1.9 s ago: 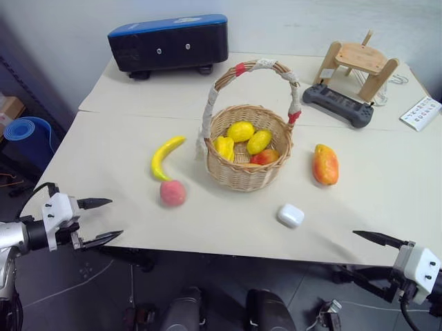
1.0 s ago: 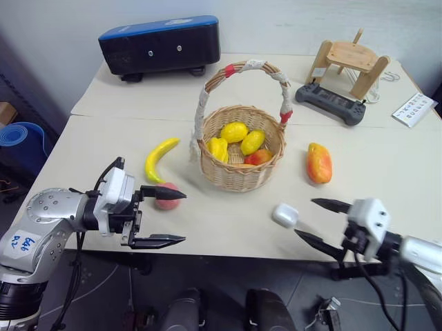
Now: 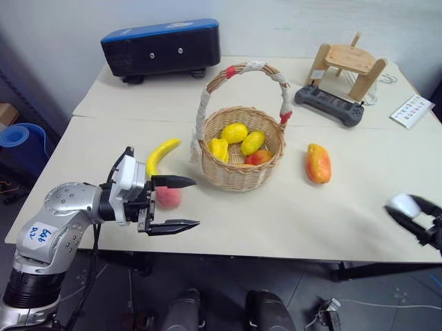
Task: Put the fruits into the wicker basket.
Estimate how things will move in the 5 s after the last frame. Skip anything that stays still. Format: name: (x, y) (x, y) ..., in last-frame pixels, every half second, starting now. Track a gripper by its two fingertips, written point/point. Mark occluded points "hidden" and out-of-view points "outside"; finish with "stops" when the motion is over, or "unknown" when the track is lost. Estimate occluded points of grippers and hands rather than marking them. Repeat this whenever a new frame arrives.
yellow banana: (159, 157) (159, 157) (159, 157) (159, 157) (164, 156) (187, 152) (210, 147) (242, 137) (248, 140) (239, 146) (238, 146)
left gripper: (196, 183)/(200, 223) (148, 184)/(159, 215) (100, 185)/(117, 207) (115, 167)/(113, 172) (158, 160)/(141, 153) (186, 156)/(173, 145) (215, 152)/(205, 136) (244, 140)/(236, 127) (253, 114)/(254, 134) (168, 136)/(178, 168) (84, 187)/(97, 211)
right gripper: (407, 194)/(385, 206) (372, 192)/(350, 213) (337, 190)/(316, 221) (314, 183)/(290, 218) (305, 175)/(278, 209) (313, 173)/(286, 205) (321, 170)/(294, 201) (335, 172)/(305, 200) (344, 171)/(311, 198) (321, 172)/(296, 205) (291, 183)/(277, 221)

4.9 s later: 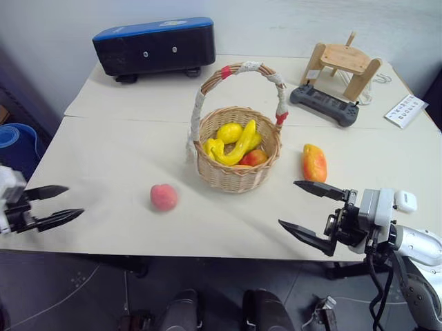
pink peach: (166, 196) (166, 196) (159, 200) (194, 182) (229, 164) (250, 154) stops
orange-red mango: (318, 164) (318, 164) (318, 164) (318, 164) (318, 164) (318, 164) (318, 164) (314, 159) (312, 157) (276, 147) (229, 137)
left gripper: (69, 188)/(84, 210) (144, 183)/(148, 212) (163, 189)/(173, 210) (190, 164)/(199, 192) (217, 140)/(226, 173) (208, 140)/(211, 178) (184, 146)/(190, 183) (178, 150)/(184, 186) (181, 154)/(188, 188) (181, 153)/(189, 187) (176, 151)/(187, 183)
right gripper: (293, 182)/(278, 220) (286, 185)/(272, 225) (286, 187)/(269, 225) (305, 184)/(283, 217) (325, 181)/(298, 210) (355, 182)/(322, 201) (348, 160)/(318, 173) (327, 151)/(303, 164) (319, 153)/(298, 164) (288, 142)/(265, 156) (263, 123)/(241, 144)

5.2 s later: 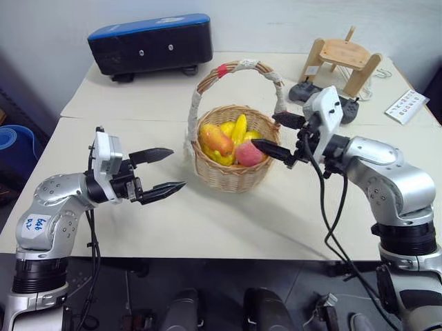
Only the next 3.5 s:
yellow banana: (233, 143) (237, 140) (235, 139) (233, 142) (272, 144) (367, 136) (361, 139) (356, 141)
pink peach: (250, 154) (259, 151) (257, 150) (253, 153) (286, 156) (371, 150) (361, 154) (355, 157)
orange-red mango: (216, 139) (225, 139) (224, 138) (223, 137) (267, 131) (368, 121) (362, 125) (359, 128)
wicker basket: (235, 137) (242, 138) (240, 138) (239, 140) (279, 141) (374, 137) (369, 140) (366, 143)
left gripper: (174, 152)/(186, 183) (168, 145)/(182, 176) (170, 143)/(184, 175) (177, 142)/(190, 173) (187, 139)/(199, 170) (202, 136)/(212, 167) (180, 165)/(189, 196) (165, 192)/(173, 223)
right gripper: (272, 117)/(251, 141) (279, 115)/(261, 139) (285, 106)/(264, 126) (278, 100)/(262, 112) (318, 118)/(311, 124) (425, 141)/(412, 149) (404, 169)/(383, 191) (353, 197)/(336, 233)

